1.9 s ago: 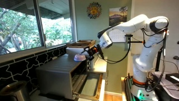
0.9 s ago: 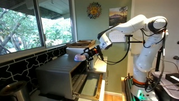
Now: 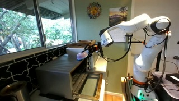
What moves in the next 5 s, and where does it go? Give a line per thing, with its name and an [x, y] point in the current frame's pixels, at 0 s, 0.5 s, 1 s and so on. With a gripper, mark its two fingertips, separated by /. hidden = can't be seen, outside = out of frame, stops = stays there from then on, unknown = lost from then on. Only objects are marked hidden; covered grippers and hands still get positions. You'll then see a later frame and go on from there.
pink bowl with blue rim: [83, 56] [83, 54] [89, 58] [92, 61] [92, 64] [92, 67] [88, 67] [85, 68] [84, 69] stops
gripper: [83, 55]/[82, 52] [83, 52]/[83, 51] [88, 52]/[87, 51] [92, 58]/[92, 56] [92, 60]/[91, 59] [91, 65]/[91, 64] [87, 65]/[87, 64] [85, 66]/[84, 65] [83, 67]/[83, 66] [84, 68]/[83, 65] [86, 69]/[83, 63]

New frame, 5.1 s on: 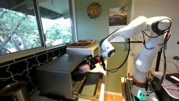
gripper: [86, 69]/[83, 62] [86, 69]/[83, 62] [86, 69]/[83, 64] [85, 69]/[83, 65] [85, 70]/[83, 68] [84, 70]/[83, 71] [84, 70]/[82, 72] [83, 68]/[82, 70] [84, 67]/[83, 70] [86, 67]/[84, 70] [86, 69]/[83, 71]

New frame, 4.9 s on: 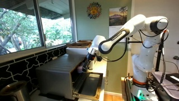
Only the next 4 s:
gripper: [86, 68]/[83, 71] [87, 71]/[84, 73] [85, 71]/[82, 73] [88, 74]/[84, 77] [91, 73]/[87, 75] [95, 63]/[91, 62] [97, 51]/[94, 48] [99, 47]/[96, 43] unknown

